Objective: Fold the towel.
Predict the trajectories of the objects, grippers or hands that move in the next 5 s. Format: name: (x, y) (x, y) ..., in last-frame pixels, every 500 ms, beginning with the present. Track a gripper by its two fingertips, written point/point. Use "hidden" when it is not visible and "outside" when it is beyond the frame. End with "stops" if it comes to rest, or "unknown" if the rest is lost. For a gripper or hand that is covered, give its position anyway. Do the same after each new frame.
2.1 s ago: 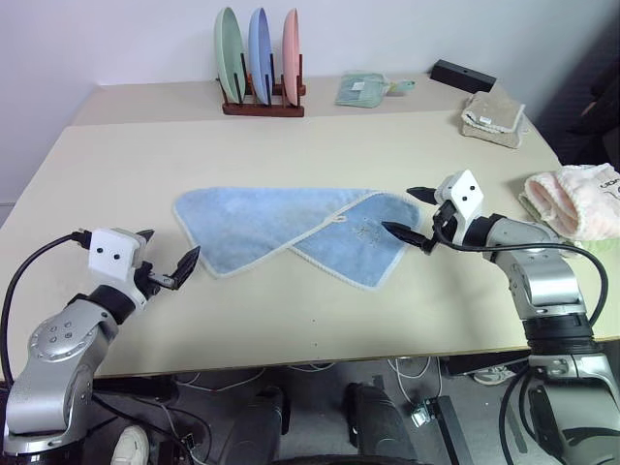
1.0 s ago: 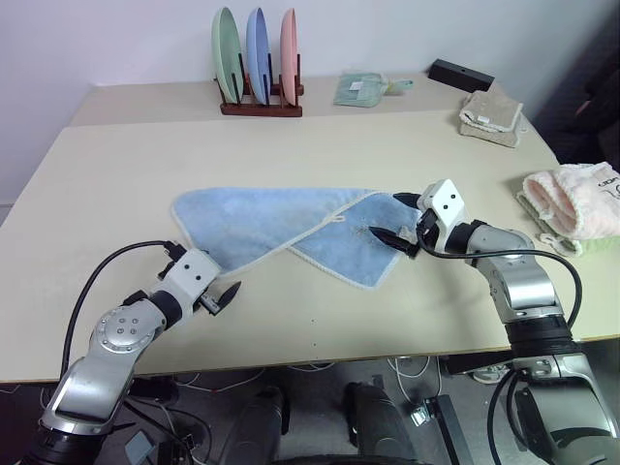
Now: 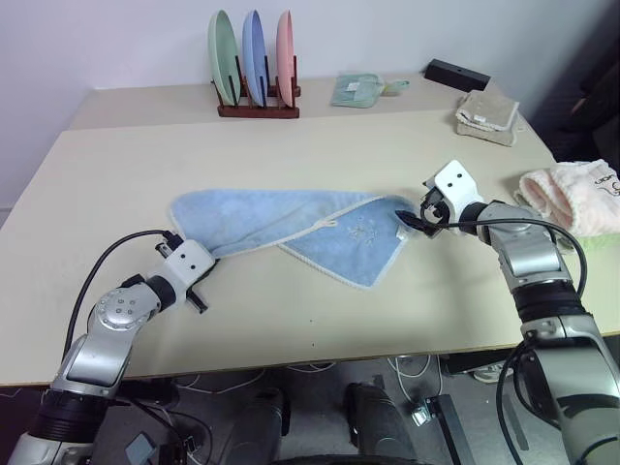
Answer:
light blue towel: (294, 229) (290, 230) (280, 209) (270, 184) (281, 224) (287, 240) (282, 245) (277, 246) stops
left gripper: (212, 255)/(219, 259) (208, 261)/(214, 264) (178, 232)/(183, 235) (142, 196)/(146, 198) (150, 235)/(154, 237) (157, 248)/(162, 249) (122, 242)/(153, 247) (152, 237)/(181, 245) (218, 230)/(243, 248) (287, 256)/(308, 279) (290, 261)/(311, 284)
right gripper: (397, 210)/(394, 212) (401, 201)/(399, 204) (404, 182)/(402, 185) (410, 157)/(407, 161) (403, 189)/(400, 195) (393, 195)/(390, 201) (424, 182)/(408, 207) (424, 220)/(412, 232) (398, 272)/(393, 266) (386, 238)/(379, 230) (410, 243)/(406, 235)

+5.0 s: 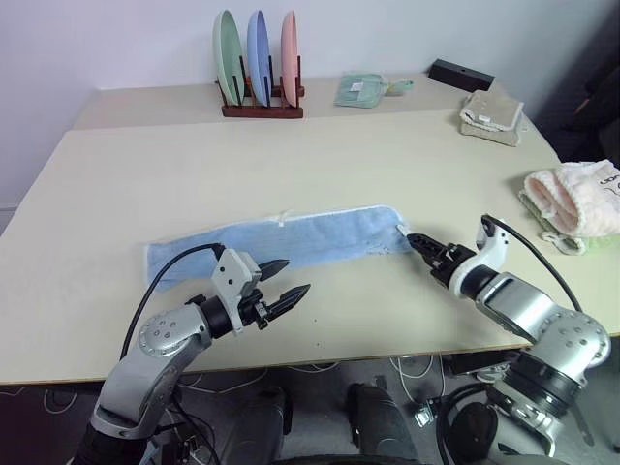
light blue towel: (277, 246) (277, 246) (272, 247) (290, 244) (358, 241) (329, 246) (332, 247) (332, 247) (332, 247) (314, 247) (270, 246)
left gripper: (290, 261)/(311, 284) (292, 262)/(313, 286) (295, 258)/(315, 282) (297, 259)/(318, 283) (300, 259)/(321, 283) (300, 258)/(321, 281) (297, 261)/(318, 284) (278, 269)/(294, 280) (256, 278)/(266, 274) (218, 264)/(225, 250) (163, 232)/(164, 226)
right gripper: (410, 243)/(406, 235) (412, 250)/(405, 239) (387, 247)/(374, 221) (406, 232)/(402, 226) (462, 221)/(459, 217) (377, 246)/(373, 250) (377, 235)/(362, 273) (374, 208)/(359, 243) (360, 201)/(344, 238) (349, 204)/(332, 246) (346, 211)/(329, 253)

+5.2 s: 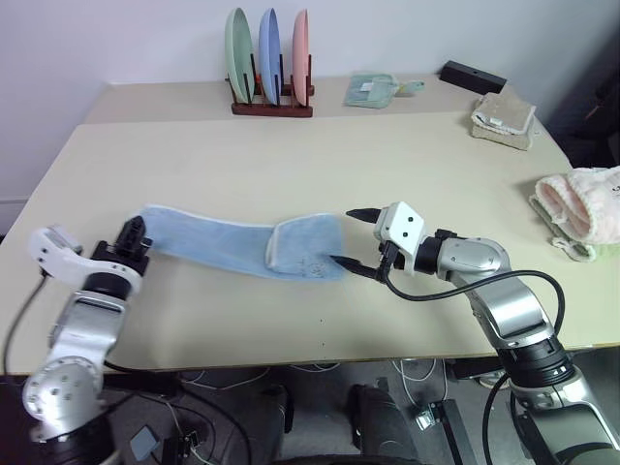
light blue towel: (252, 245) (262, 247) (278, 250) (278, 250) (278, 250) (278, 250) (278, 250) (392, 198) (484, 192) (495, 211) (487, 207)
left gripper: (140, 220)/(139, 216) (237, 231)/(240, 231) (315, 243)/(334, 255) (257, 225)/(269, 230) (263, 243)/(273, 247) (255, 248)/(265, 254) (238, 248)/(250, 254) (255, 239)/(266, 246) (282, 235)/(292, 242) (272, 228)/(282, 235) (238, 227)/(249, 232)
right gripper: (345, 213)/(328, 256) (348, 214)/(331, 256) (351, 215)/(334, 256) (326, 212)/(321, 224) (303, 245)/(299, 250) (303, 254)/(299, 255) (309, 255)/(304, 252) (415, 204)/(411, 198) (500, 211)/(498, 205) (521, 229)/(518, 209) (502, 223)/(487, 185)

